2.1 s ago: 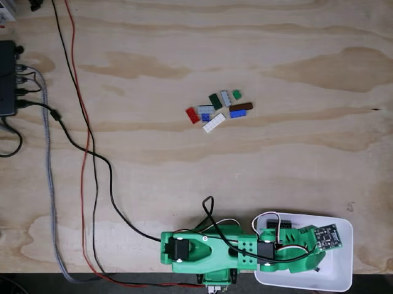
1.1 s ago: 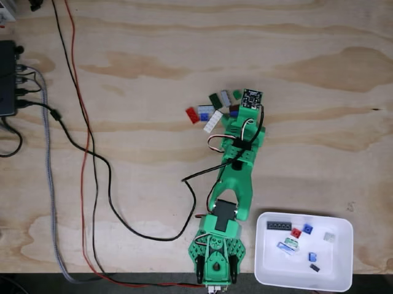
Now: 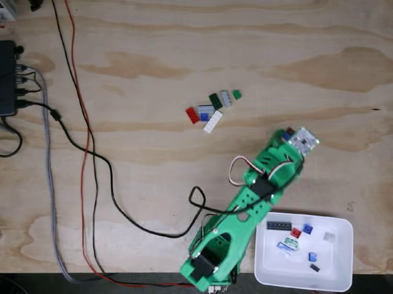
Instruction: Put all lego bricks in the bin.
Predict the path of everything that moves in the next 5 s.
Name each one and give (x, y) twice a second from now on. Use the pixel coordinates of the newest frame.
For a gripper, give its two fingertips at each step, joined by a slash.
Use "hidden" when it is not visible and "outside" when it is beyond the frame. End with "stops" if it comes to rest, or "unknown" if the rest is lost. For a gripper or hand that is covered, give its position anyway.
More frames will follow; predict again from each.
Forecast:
long brown brick: (296, 135) (315, 249) (309, 245) (309, 245) (309, 245) (309, 245) (309, 245) (304, 228) (302, 224) stops
long blue brick: (290, 138) hidden (302, 244) (302, 244) (302, 244) (302, 244) (302, 244) (296, 228) (295, 224) stops
long white brick: (213, 122) (213, 122) (213, 122) hidden hidden hidden hidden (274, 216) stops
long red brick: (193, 115) (193, 115) (193, 115) (193, 115) (193, 115) (193, 115) (193, 115) (193, 115) (191, 110) (189, 104) (187, 99)
white plastic bin: (304, 252) (304, 252) (304, 252) (304, 252) (304, 252) (304, 252) (304, 252) (299, 231) (298, 226) stops
gripper: (297, 138)/(289, 131) (319, 254)/(316, 243) (302, 167)/(286, 148) (225, 133)/(210, 127) (222, 124)/(219, 122) (275, 173)/(273, 169) (303, 245)/(302, 240) (288, 185)/(272, 158) (240, 133)/(226, 127) (206, 119)/(188, 117) (214, 106)/(204, 104)

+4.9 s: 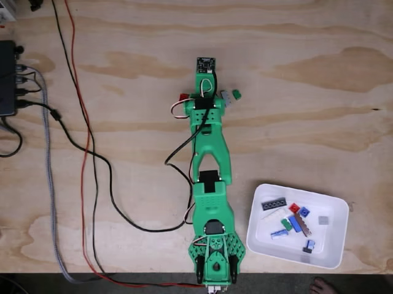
gripper: (211, 106)/(198, 105) (212, 114)/(204, 112) (211, 119)/(207, 118) (263, 141)/(261, 139) (319, 237)/(317, 232) (283, 129)/(264, 115) (218, 96)/(201, 93) (197, 94)/(180, 94) (201, 97)/(184, 97) (203, 101)/(189, 101) (202, 96)/(193, 96)

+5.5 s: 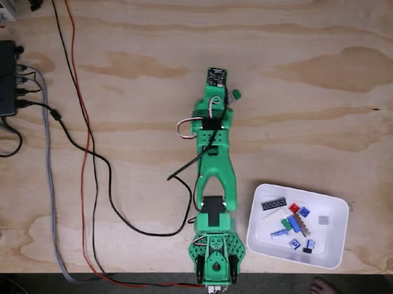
long red brick: hidden (311, 170) hidden (301, 244) (301, 244) (301, 244) (301, 244) (301, 244) (301, 244) (301, 244) hidden
wide light gray brick: hidden (211, 96) (211, 96) (211, 96) (211, 96) (211, 96) hidden hidden hidden (342, 211) hidden
dark green brick: hidden (220, 98) (220, 98) (220, 98) (220, 98) hidden (227, 96) (233, 93) stops
narrow light gray brick: (228, 97) (228, 97) (228, 97) (228, 97) (228, 97) hidden (233, 93) (239, 89) stops
small green brick: (237, 94) (237, 94) (237, 94) (237, 94) (237, 94) (237, 94) (240, 92) (246, 89) hidden (246, 89) (246, 89)
gripper: (212, 104)/(202, 102) (318, 174)/(311, 164) (326, 259)/(324, 238) (307, 165)/(301, 156) (241, 114)/(227, 109) (221, 109)/(206, 106) (222, 96)/(207, 93) (217, 96)/(213, 95) (262, 100)/(258, 98) (339, 232)/(338, 227) (327, 200)/(323, 187)

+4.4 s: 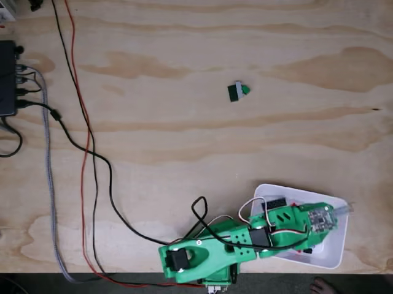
wide light gray brick: (342, 211) hidden (311, 224) stops
dark green brick: (233, 93) (233, 93) (233, 93) (233, 93) (233, 93) hidden hidden (284, 142) hidden (309, 233) (309, 233)
narrow light gray brick: (239, 89) (239, 89) (239, 89) hidden hidden hidden hidden (295, 137) hidden (317, 246) (317, 246)
gripper: (340, 221)/(339, 216) (333, 223)/(329, 206) (237, 119)/(228, 115) (241, 108)/(231, 104) (245, 92)/(235, 89) (242, 93)/(232, 91) (243, 94)/(237, 93) (276, 115)/(269, 112) (330, 239)/(329, 232) (316, 206)/(309, 187) (270, 127)/(256, 117)

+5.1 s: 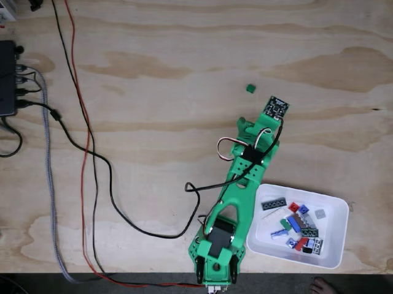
small green brick: (251, 88) (251, 88) (251, 88) (251, 88) hidden hidden hidden (276, 226) stops
gripper: (268, 126)/(253, 117) (268, 109)/(254, 102) (263, 89)/(250, 84) (260, 90)/(252, 87) (259, 87)/(255, 86) (291, 149)/(288, 146) (317, 207)/(315, 202) (301, 184)/(296, 176) (240, 157)/(240, 157) (223, 180)/(220, 179) (221, 179)/(214, 178)

